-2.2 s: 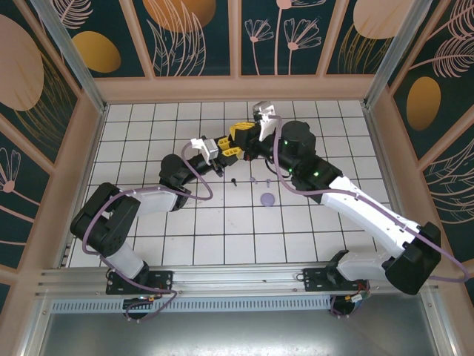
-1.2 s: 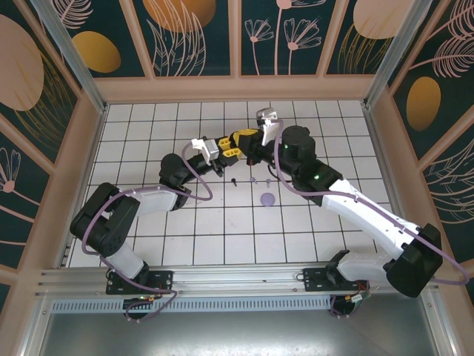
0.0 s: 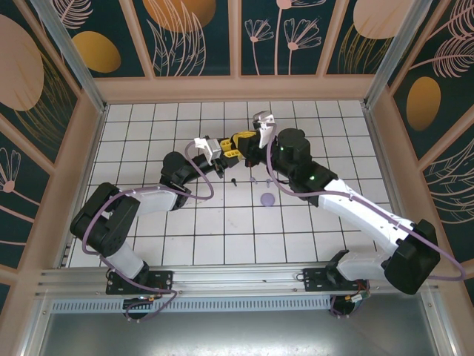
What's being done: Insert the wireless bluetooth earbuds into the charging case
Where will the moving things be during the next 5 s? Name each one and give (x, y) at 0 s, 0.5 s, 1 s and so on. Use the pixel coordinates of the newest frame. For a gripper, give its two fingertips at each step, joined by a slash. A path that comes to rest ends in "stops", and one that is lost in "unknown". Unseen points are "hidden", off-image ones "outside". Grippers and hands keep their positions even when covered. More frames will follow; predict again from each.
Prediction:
black charging case: (236, 143) (235, 142) (235, 141) (234, 141) (232, 144) (219, 145) (207, 143) (196, 140) (189, 138) stops
robot's left gripper: (241, 143)/(243, 148) (241, 143)/(243, 148) (241, 143)/(244, 149) (239, 139)/(242, 145) (235, 145)/(238, 150) (221, 148)/(225, 153) (202, 141)/(207, 144) (192, 139)/(197, 143) stops
robot's right gripper: (237, 137)/(238, 137) (236, 138)/(237, 137) (235, 141)/(237, 140) (227, 140)/(241, 133) (255, 123)/(271, 121) (249, 163)/(263, 165) (235, 178)/(246, 177) (231, 180)/(240, 178) (231, 180)/(239, 178) (231, 180)/(237, 179) (231, 177)/(235, 176)

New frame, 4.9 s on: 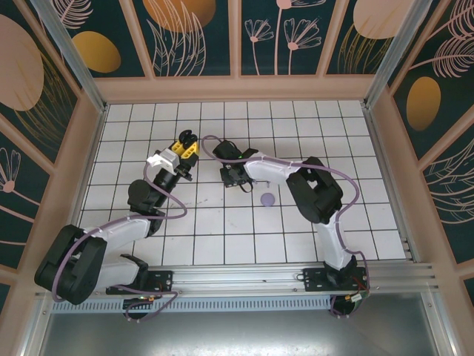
black charging case: (188, 139) (195, 140) (203, 140) (211, 139) (220, 138) stops
robot's left gripper: (190, 139)/(195, 143) (196, 140)/(201, 144) (212, 145)/(216, 150) (224, 140)/(227, 145) stops
robot's right gripper: (232, 180)/(235, 179) (232, 150)/(236, 150) (238, 117)/(243, 117) (235, 124)/(239, 123) (229, 125)/(233, 124) (224, 128)/(228, 127) (224, 128)/(227, 128) (226, 130)/(229, 130) stops

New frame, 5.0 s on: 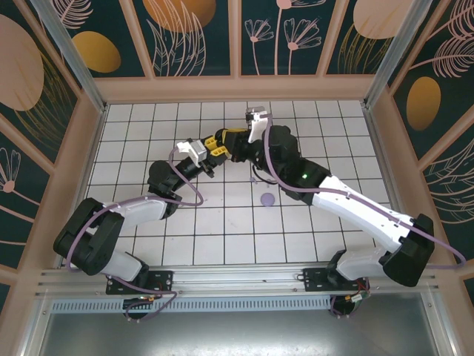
black charging case: (222, 137) (222, 137) (222, 137) (222, 137) (221, 136) (221, 137) (223, 138) (226, 139) (228, 141) (231, 146) (232, 152)
robot's left gripper: (226, 139)/(230, 144) (226, 138)/(229, 143) (226, 138)/(229, 143) (225, 138)/(229, 143) (225, 138)/(228, 143) (225, 138)/(228, 143) (224, 136)/(228, 141) (227, 137)/(230, 142) (230, 144)/(233, 149) (233, 148)/(236, 153) (231, 149)/(234, 153)
robot's right gripper: (226, 133)/(228, 132) (226, 130)/(229, 129) (224, 131)/(227, 130) (226, 130)/(228, 130) (225, 129)/(226, 129) (223, 132)/(224, 132) (218, 130)/(227, 128) (231, 114)/(245, 112) (230, 111)/(231, 111) (225, 134)/(226, 134) (267, 126)/(272, 127)

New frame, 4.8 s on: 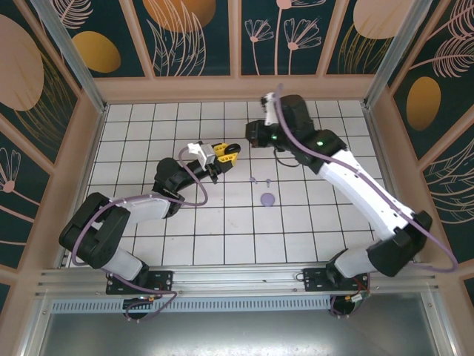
black charging case: (233, 149) (230, 156) (223, 171) (213, 171) (204, 170) stops
robot's left gripper: (234, 148)/(237, 153) (231, 158)/(234, 160) (223, 174)/(226, 173) (211, 175)/(215, 174) (199, 172)/(208, 169) (180, 150)/(190, 148) (167, 142)/(184, 137) (156, 140)/(179, 132) (147, 143)/(170, 132) (141, 148)/(164, 135) (142, 148)/(165, 135)
robot's right gripper: (247, 130)/(249, 130) (268, 149)/(274, 151) (270, 162)/(281, 165) (270, 163)/(283, 167) (269, 164)/(283, 167) (267, 166)/(283, 169) (265, 186)/(282, 189) (263, 194)/(280, 194) (261, 197)/(278, 195) (260, 199)/(275, 197) (258, 201)/(273, 198)

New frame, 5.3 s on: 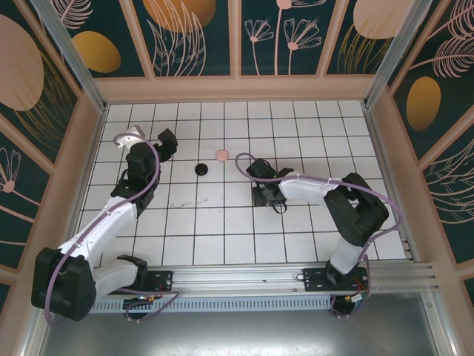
purple charging case: (267, 200) (260, 178) (252, 157) (244, 140) (235, 144) (233, 144) (232, 143) stops
robot's left gripper: (143, 146)/(165, 132) (173, 148)/(191, 143) (206, 155)/(218, 157) (221, 154)/(229, 158) (229, 149)/(235, 152) (231, 148)/(235, 150) (230, 147)/(234, 149) (230, 145)/(233, 146) stops
robot's right gripper: (260, 200)/(271, 198) (253, 190)/(265, 190) (248, 140)/(258, 146) (240, 135)/(247, 143) (232, 140)/(239, 148) (228, 139)/(236, 147) stops

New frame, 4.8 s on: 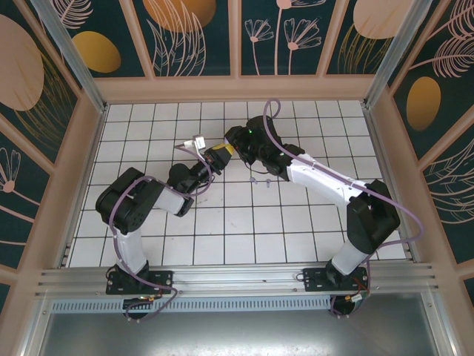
purple charging case: (230, 141) (230, 139) (237, 145) (245, 155) (249, 160) (248, 159) stops
robot's left gripper: (230, 144)/(232, 145) (230, 144)/(231, 144) (236, 149)/(237, 150) (246, 161)/(247, 162) (247, 164)/(248, 166) (246, 162)/(247, 163) stops
robot's right gripper: (228, 136)/(234, 145) (229, 131)/(239, 144) (265, 132)/(275, 142) (261, 158)/(272, 156) (252, 163)/(262, 160) (264, 161)/(272, 160) (262, 163)/(269, 161) (252, 161)/(258, 159) (252, 161)/(257, 160) (251, 159)/(254, 158) (251, 158)/(251, 158)

